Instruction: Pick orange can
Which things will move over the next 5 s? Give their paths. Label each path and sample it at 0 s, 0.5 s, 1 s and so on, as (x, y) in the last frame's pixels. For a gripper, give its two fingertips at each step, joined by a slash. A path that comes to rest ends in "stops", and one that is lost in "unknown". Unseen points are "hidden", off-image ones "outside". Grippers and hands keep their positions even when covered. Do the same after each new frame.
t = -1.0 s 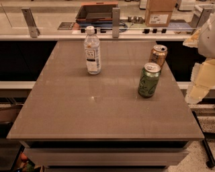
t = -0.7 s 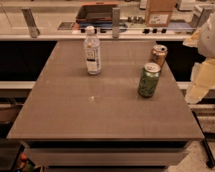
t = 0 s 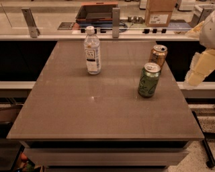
robot gripper: (186, 86)/(186, 34) (186, 77)/(191, 29) (184, 72)/(198, 30) (180, 72)/(195, 35) (172, 76)/(188, 44) (165, 77)/(181, 48) (158, 76)/(173, 48) (154, 72)/(165, 48) (151, 65)/(161, 52) (149, 64)/(159, 52) (148, 64)/(158, 52)

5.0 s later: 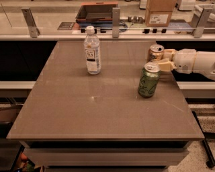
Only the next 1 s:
orange can: (154, 59) (154, 53) (156, 40)
robot gripper: (148, 64)/(158, 52) (147, 58)/(157, 46) (148, 46)/(159, 33)

